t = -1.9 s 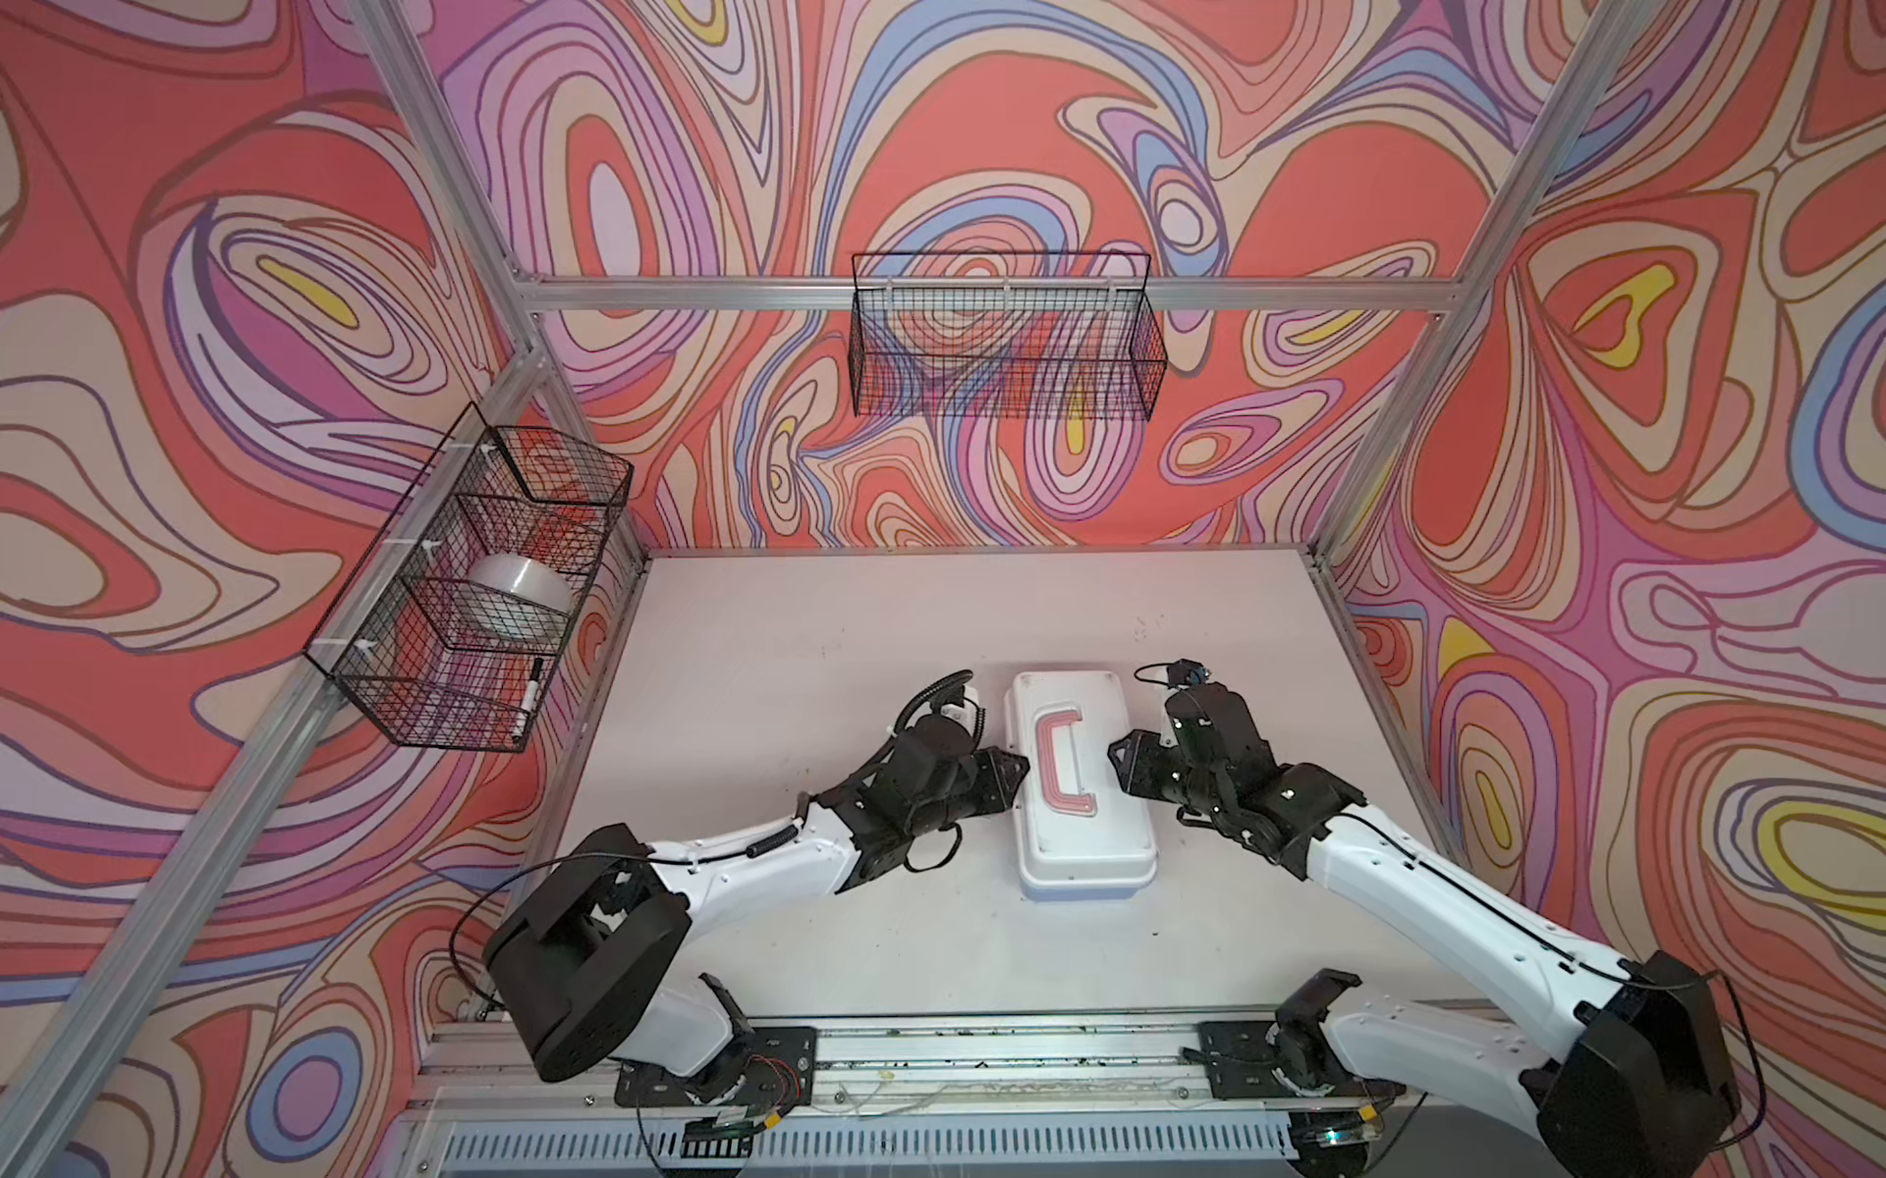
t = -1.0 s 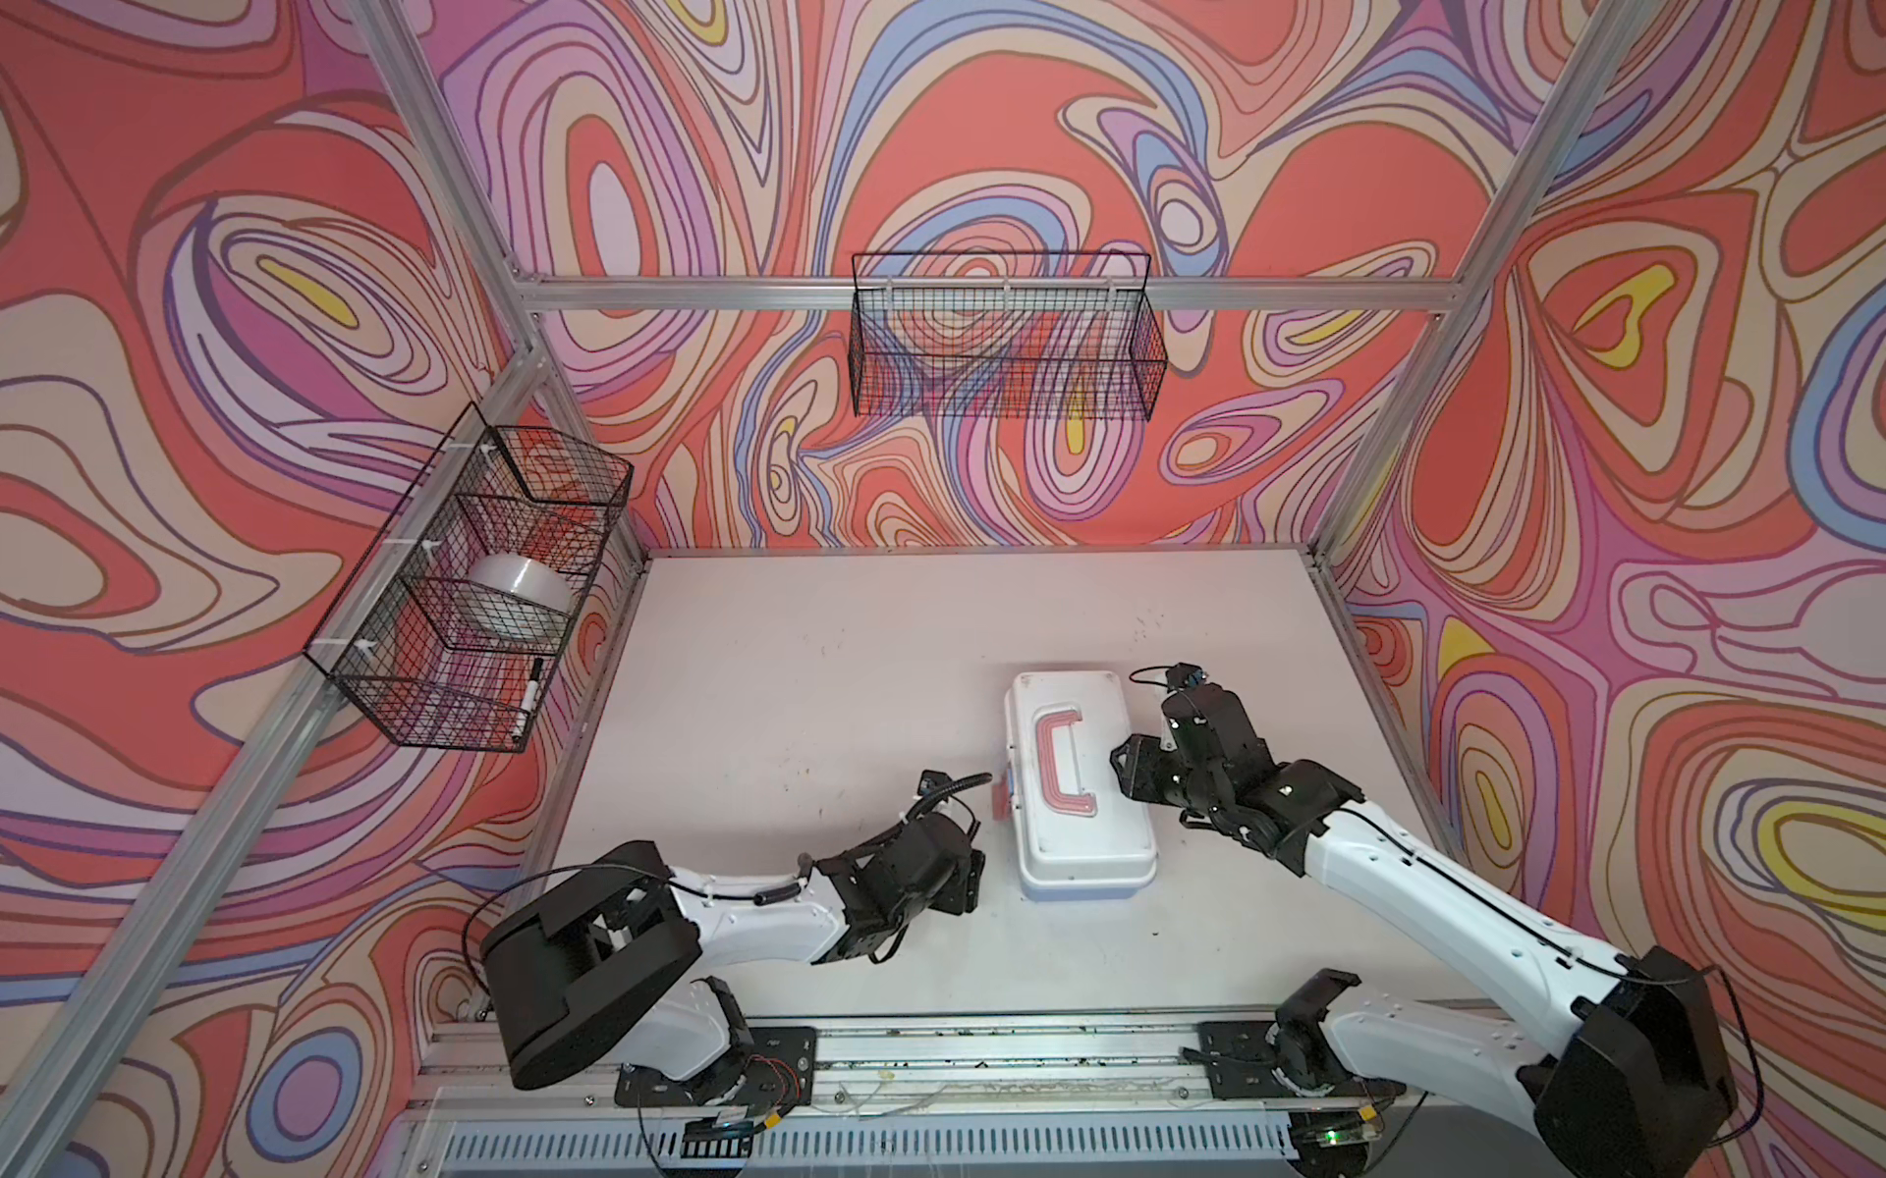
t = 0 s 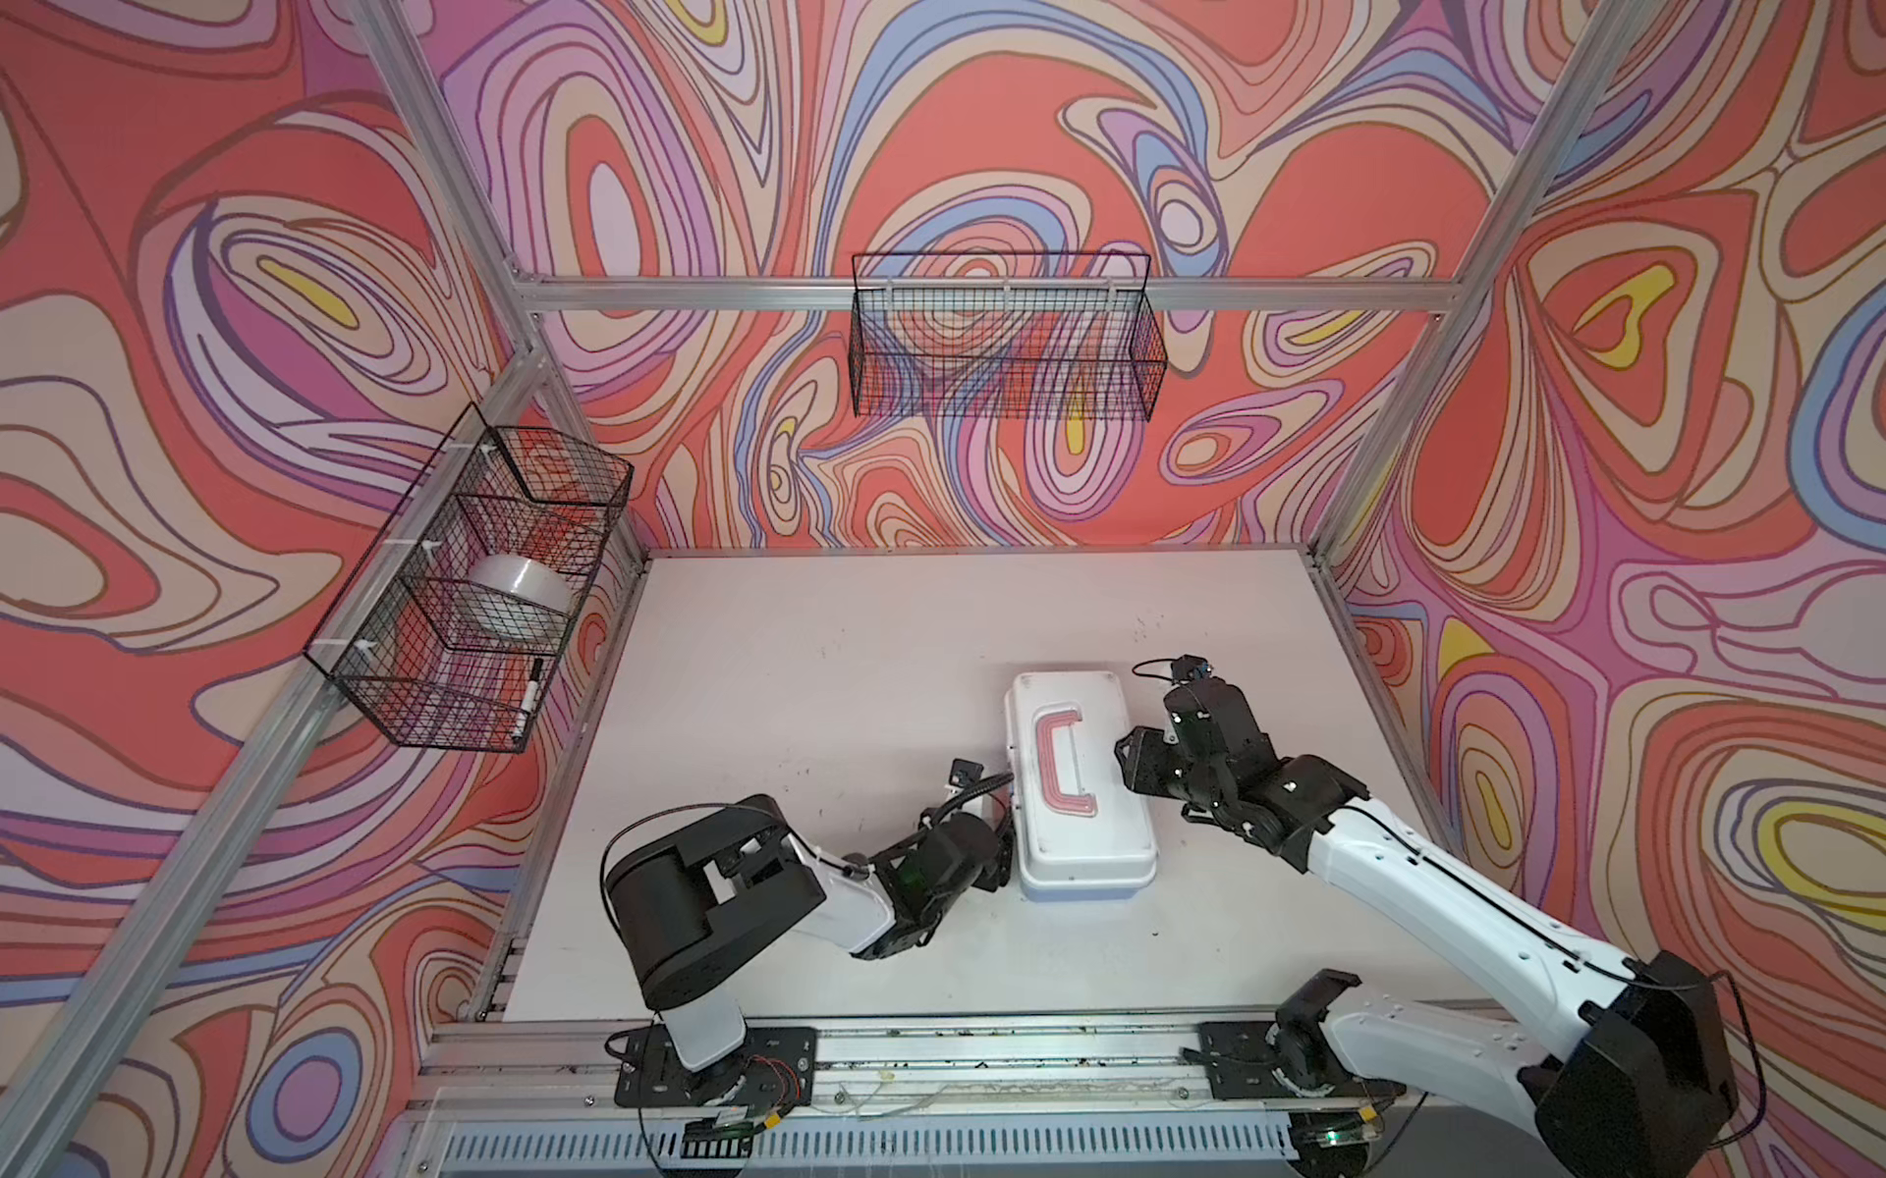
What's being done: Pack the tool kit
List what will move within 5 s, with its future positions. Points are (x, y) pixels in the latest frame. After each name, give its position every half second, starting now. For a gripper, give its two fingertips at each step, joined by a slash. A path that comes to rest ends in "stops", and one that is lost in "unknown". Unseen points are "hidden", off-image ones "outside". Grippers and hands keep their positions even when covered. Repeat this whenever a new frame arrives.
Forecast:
robot's left gripper: (966, 813)/(1013, 827) (957, 798)/(1004, 810) (950, 782)/(999, 793) (968, 773)/(1001, 780) (980, 782)/(1003, 786) (982, 775)/(1002, 776) (997, 768)/(1007, 765) (1017, 783)/(1020, 781) (1012, 788)/(1014, 787) (996, 777)/(999, 775) (995, 766)/(998, 765)

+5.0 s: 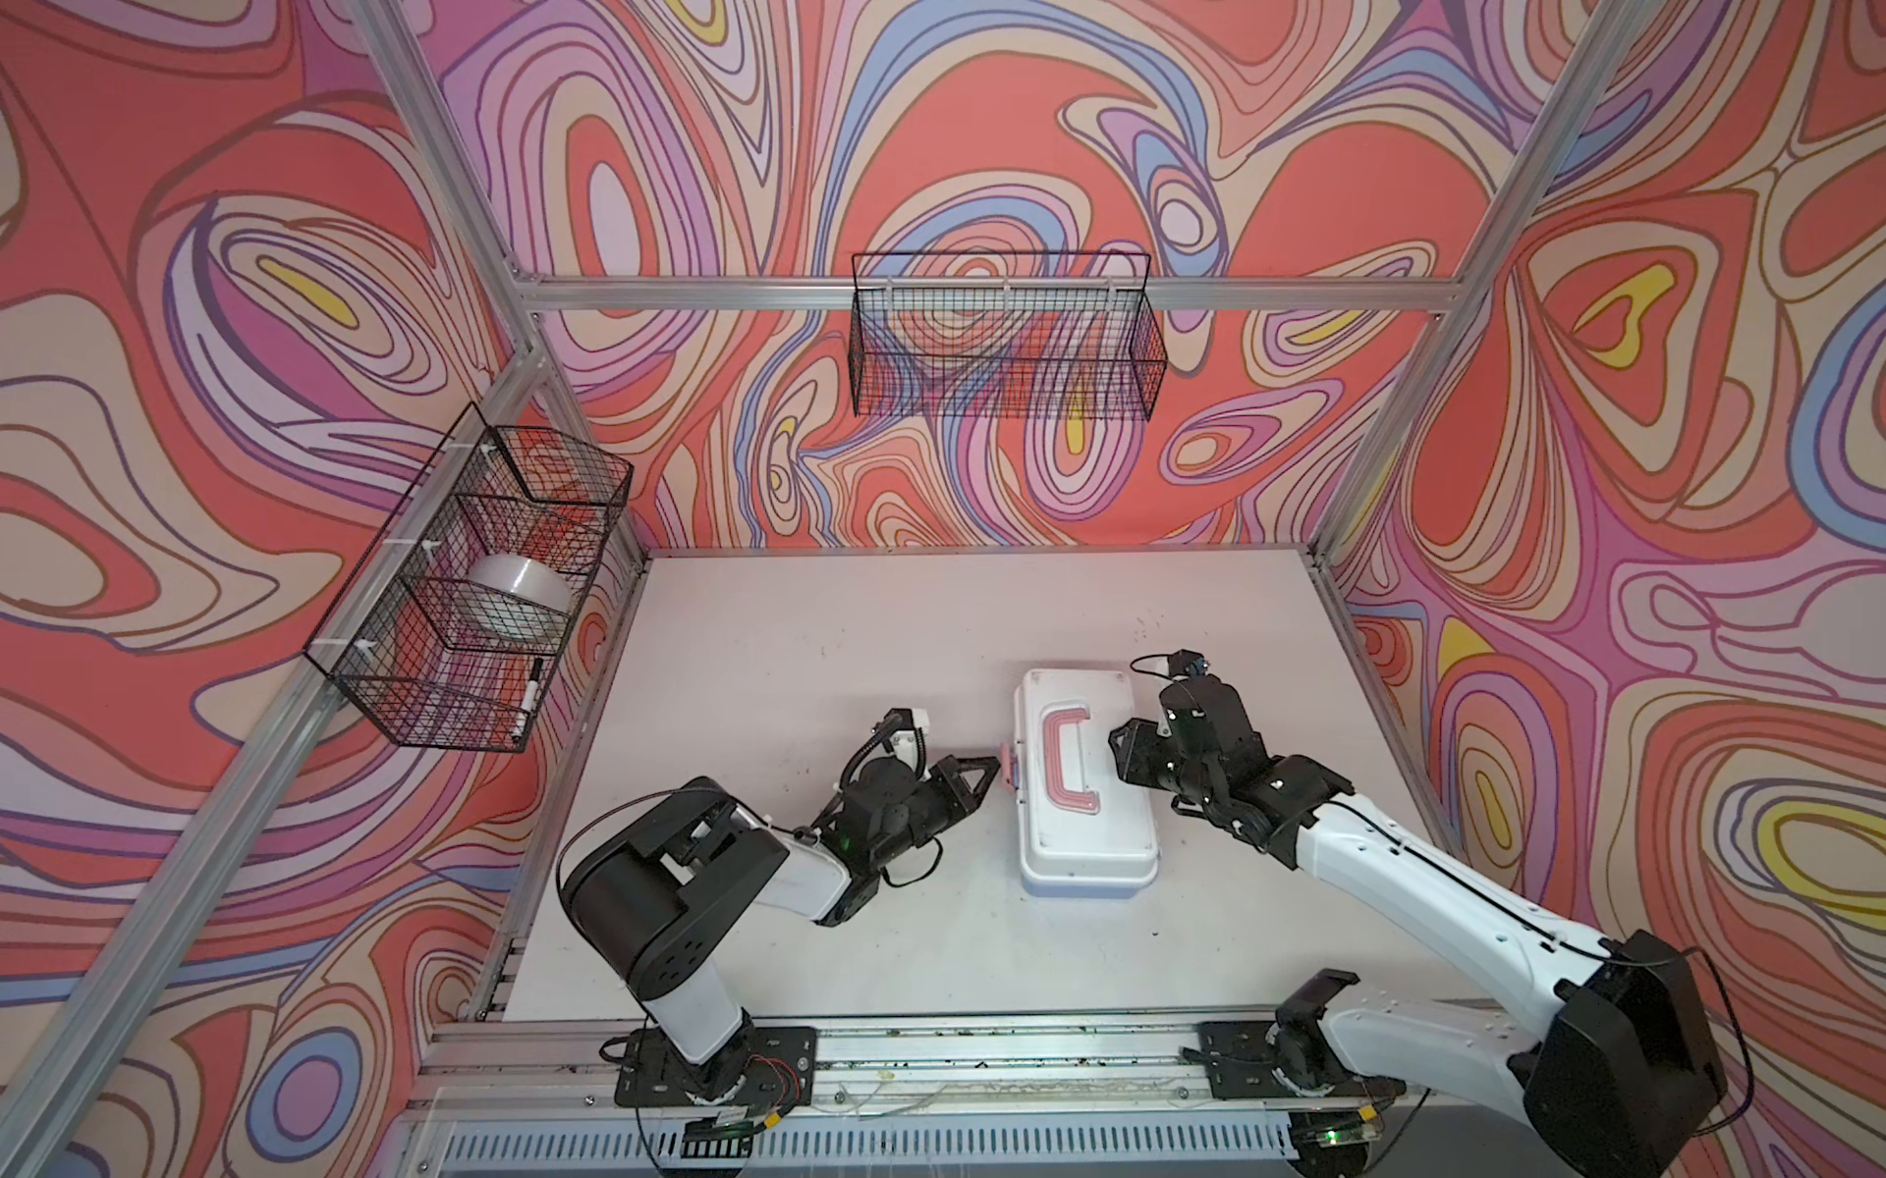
robot's left gripper: (995, 766)/(997, 764) (999, 768)/(1001, 766) (1001, 767)/(1002, 765) (1006, 766)/(1007, 765) (1005, 769)/(1009, 766) (1007, 766)/(1011, 763) (1012, 761)/(1016, 758) (1025, 757)/(1030, 755) (945, 786)/(995, 786) (943, 823)/(982, 816) (991, 820)/(1009, 811)

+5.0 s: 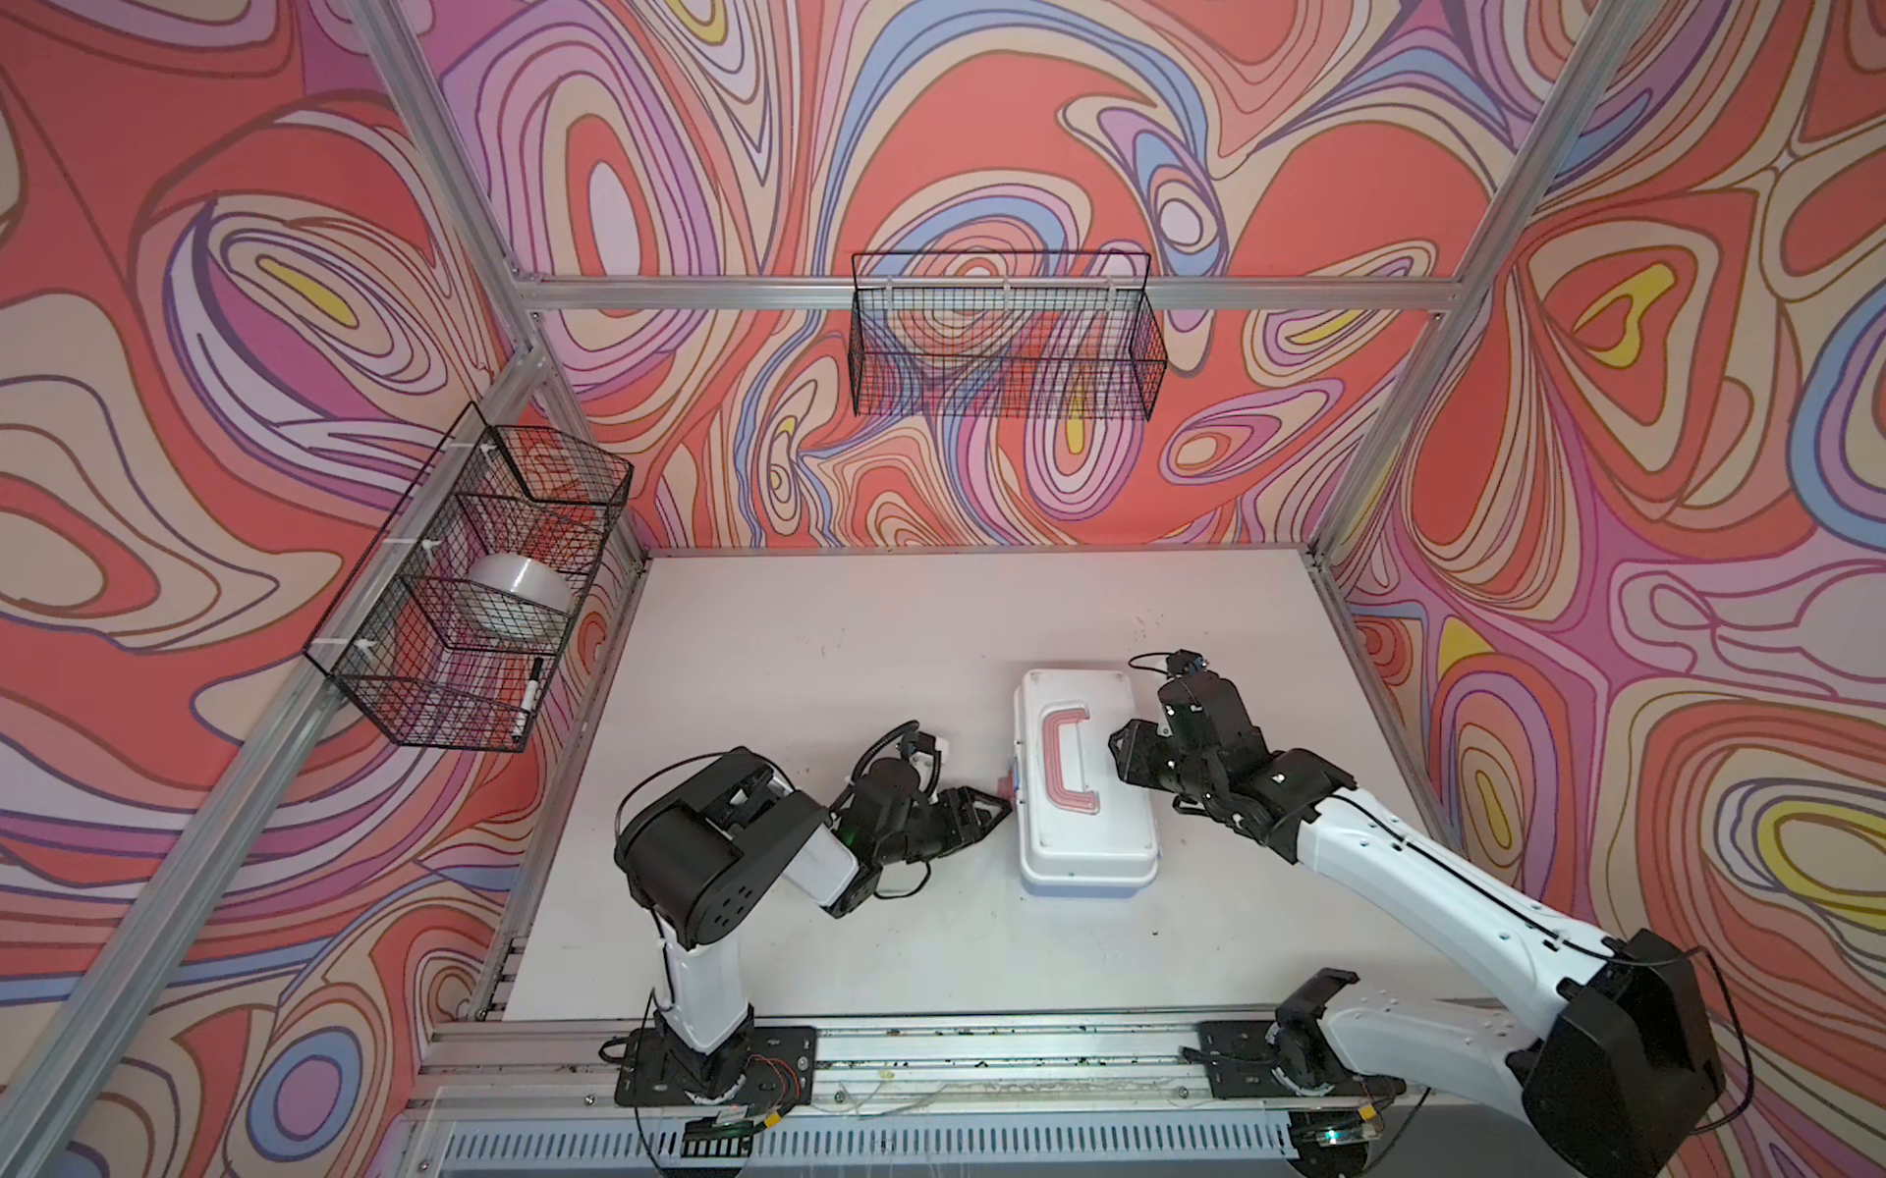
robot's left gripper: (992, 820)/(1009, 811) (974, 815)/(1010, 818) (963, 829)/(1004, 839) (973, 811)/(1014, 821) (976, 802)/(1017, 810) (964, 797)/(1005, 804) (953, 774)/(996, 779) (958, 767)/(1000, 773) (959, 764)/(1001, 768) (980, 757)/(1017, 761) (949, 794)/(994, 801)
robot's right gripper: (1110, 741)/(1134, 746) (1108, 736)/(1133, 741) (1108, 732)/(1133, 736) (1121, 731)/(1145, 737) (1151, 743)/(1173, 753) (1142, 743)/(1163, 752) stops

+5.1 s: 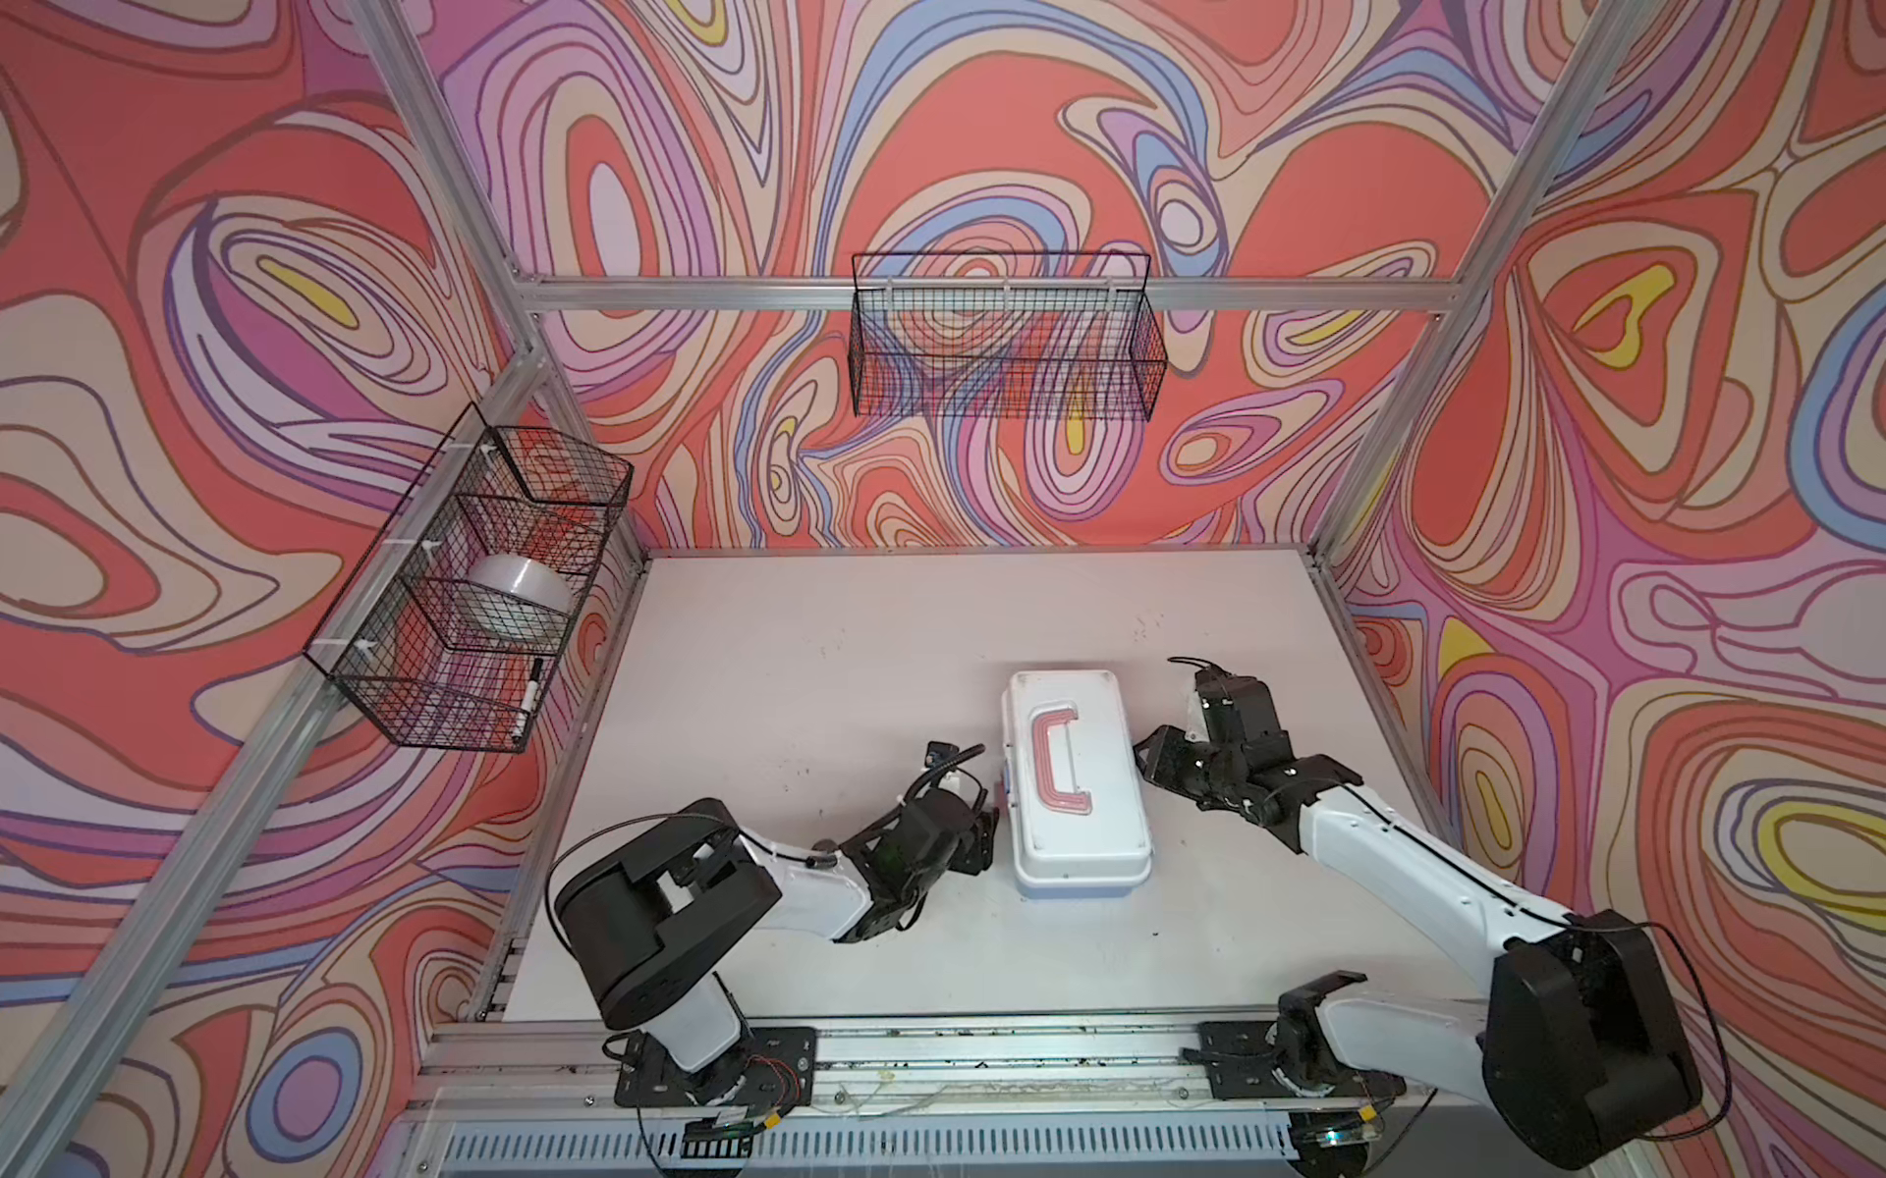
robot's left gripper: (952, 805)/(996, 813) (953, 817)/(995, 828) (945, 803)/(987, 808) (924, 790)/(967, 794) (922, 785)/(965, 788) (935, 783)/(974, 785) (946, 787)/(979, 785) stops
robot's right gripper: (1132, 752)/(1152, 759) (1106, 727)/(1124, 734) (1104, 722)/(1121, 729) (1100, 722)/(1118, 729) (1100, 727)/(1117, 733) (1101, 732)/(1118, 738) (1102, 742)/(1119, 748) stops

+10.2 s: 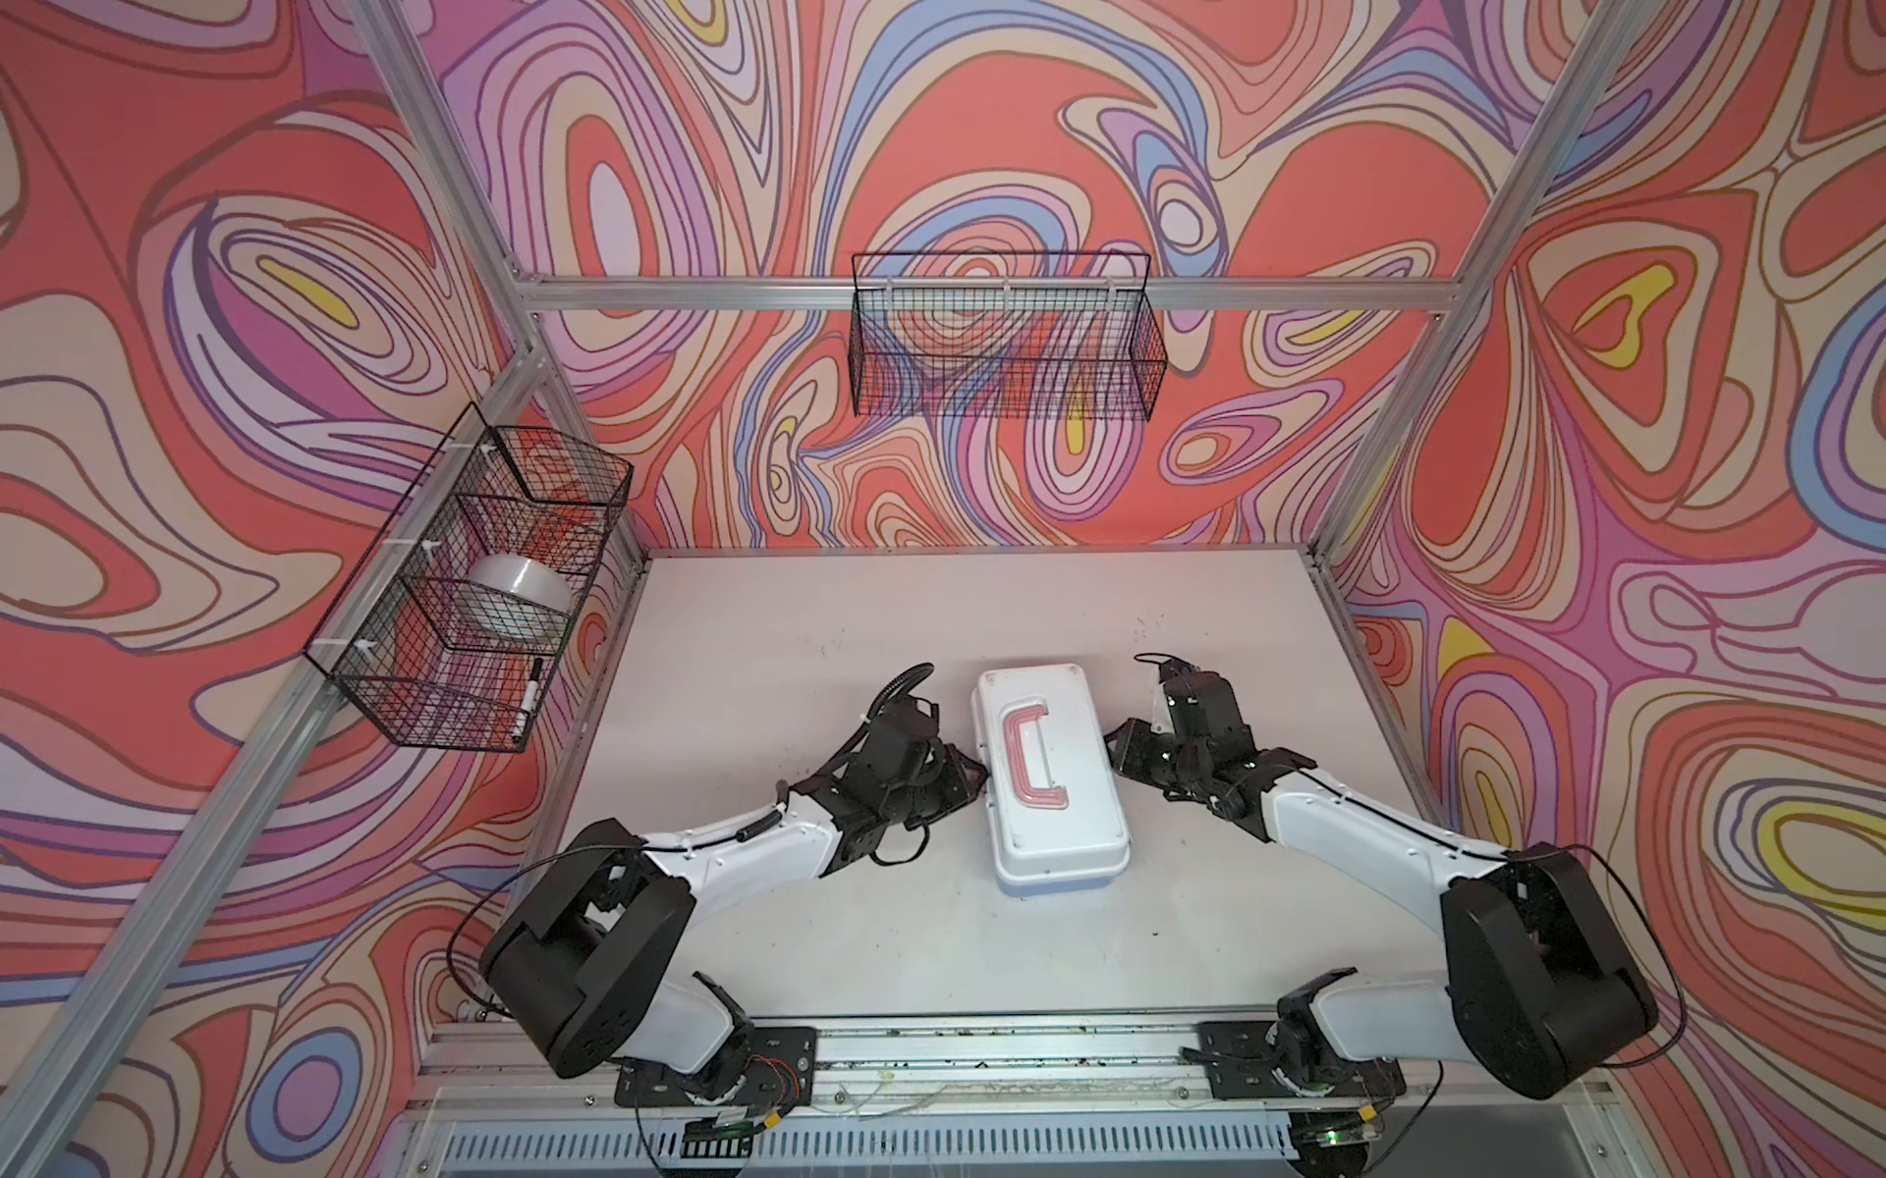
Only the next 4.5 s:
robot's left gripper: (975, 781)/(988, 774) (969, 785)/(982, 777) (962, 785)/(975, 778) (969, 777)/(981, 771) (977, 771)/(984, 767) (904, 845)/(939, 836) (904, 854)/(945, 853) (929, 833)/(969, 833) (916, 822)/(956, 819) (897, 805)/(938, 801)

